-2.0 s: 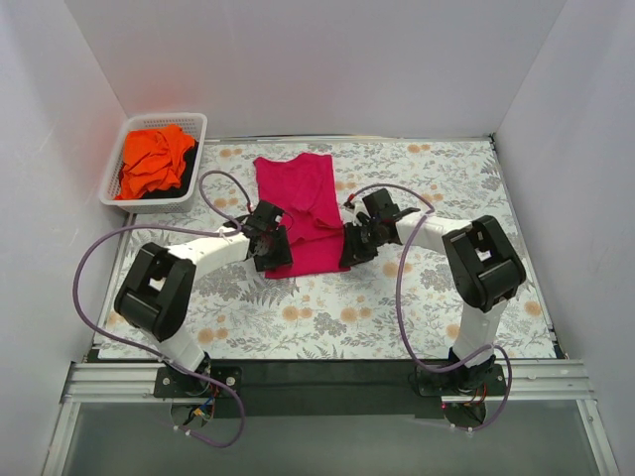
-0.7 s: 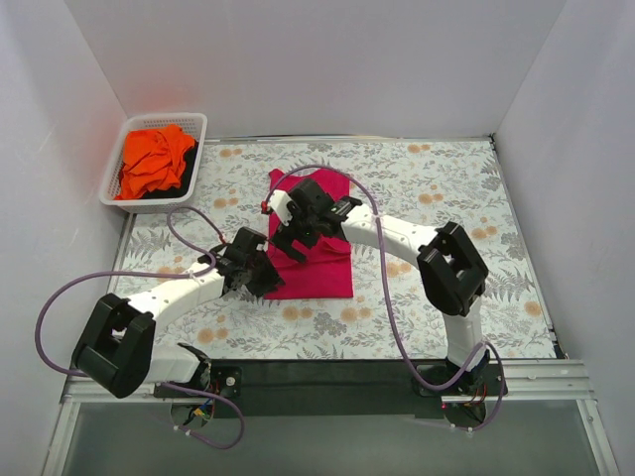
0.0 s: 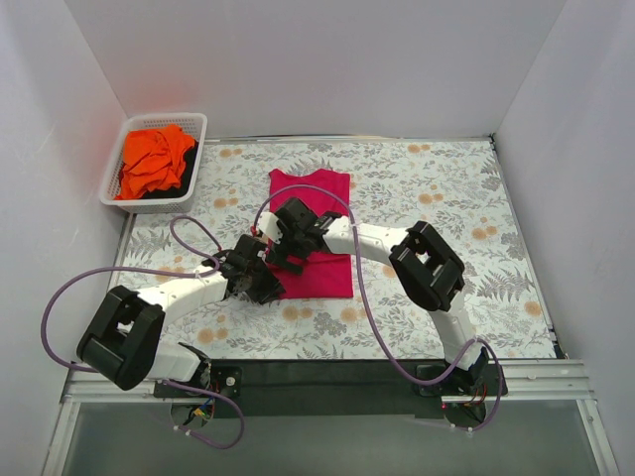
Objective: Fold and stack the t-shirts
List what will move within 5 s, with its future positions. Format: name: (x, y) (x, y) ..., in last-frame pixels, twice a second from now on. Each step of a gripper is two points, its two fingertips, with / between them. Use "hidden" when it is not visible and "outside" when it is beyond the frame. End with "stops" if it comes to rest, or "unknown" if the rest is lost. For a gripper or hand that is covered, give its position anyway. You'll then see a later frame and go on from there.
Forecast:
robot's left gripper: (278, 297)/(285, 290) (279, 297)/(285, 290) (276, 298)/(285, 289) (272, 281)/(287, 273) (278, 295)/(291, 289) (269, 294)/(286, 284) (279, 306)/(296, 299) (277, 311)/(294, 306) (284, 310)/(293, 307) stops
robot's right gripper: (290, 266)/(299, 237) (293, 245)/(303, 216) (314, 209)/(330, 183) (320, 239)/(329, 234) (331, 288)/(339, 287) (348, 281)/(364, 278) (367, 286)/(387, 283) (361, 292)/(379, 289) (360, 300)/(375, 298) (360, 295)/(374, 292) (357, 293)/(369, 291)

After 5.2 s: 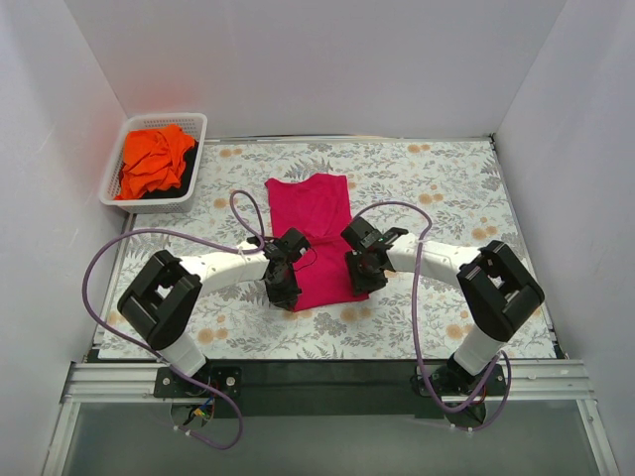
magenta t-shirt: (316, 242) (323, 254) (330, 265) (333, 260) (333, 253) (332, 249) (333, 245) stops
robot's left gripper: (289, 309)/(294, 307) (288, 310)/(294, 308) (293, 328)/(298, 327) (291, 258)/(296, 256) (287, 239)/(292, 237) (287, 233)/(291, 231) (291, 224)/(296, 222) (281, 226)/(299, 222) (291, 228)/(312, 224) (297, 258)/(314, 256) (293, 233)/(313, 228)
robot's right gripper: (356, 294)/(366, 292) (361, 299)/(362, 299) (381, 326)/(382, 325) (377, 250)/(378, 250) (368, 231)/(369, 231) (364, 225)/(365, 225) (369, 228)/(371, 228) (372, 228)/(387, 226) (343, 221)/(353, 218) (339, 227)/(348, 226) (356, 204)/(363, 206)

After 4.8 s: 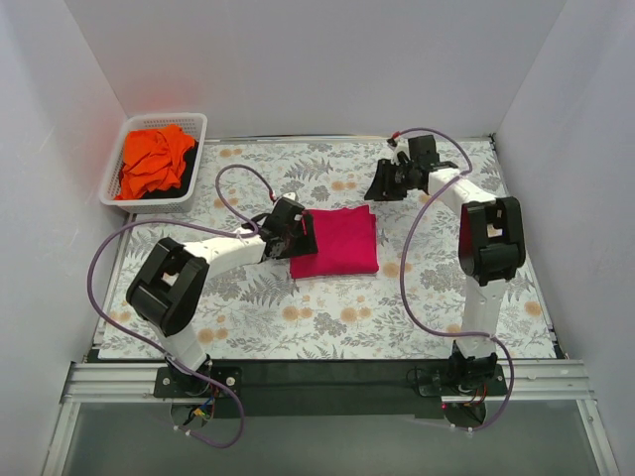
magenta t-shirt: (333, 243) (333, 243) (333, 243) (333, 245) (334, 247) (334, 248) (335, 248) (335, 247) (335, 247) (394, 227) (446, 210)
robot's left gripper: (295, 252)/(316, 248) (300, 210)/(311, 206) (293, 214)/(306, 207) (307, 247)/(319, 241) (304, 270)/(313, 264) (301, 273)/(310, 266) (265, 242)/(292, 231) (230, 245)/(260, 238) stops
robot's right gripper: (364, 198)/(372, 199) (348, 209)/(353, 211) (363, 214)/(367, 217) (328, 250)/(332, 251) (343, 266)/(346, 267) (364, 273)/(367, 276) (369, 244)/(381, 245) (365, 233)/(379, 233) (369, 234)/(375, 234) (417, 216)/(419, 216) (486, 195)/(487, 194)

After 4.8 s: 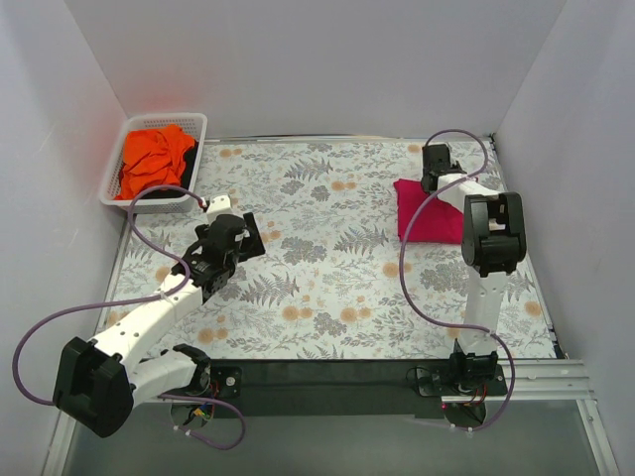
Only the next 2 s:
magenta t-shirt: (437, 212) (464, 207) (481, 203) stops
robot's left gripper: (226, 246)/(256, 238) (227, 248)/(257, 241) (228, 251)/(258, 245) (218, 240)/(250, 231) (166, 225)/(200, 209)
robot's right gripper: (474, 197)/(475, 196) (512, 190)/(513, 189) (498, 184)/(517, 177) (453, 160)/(486, 160) (500, 195)/(552, 205)

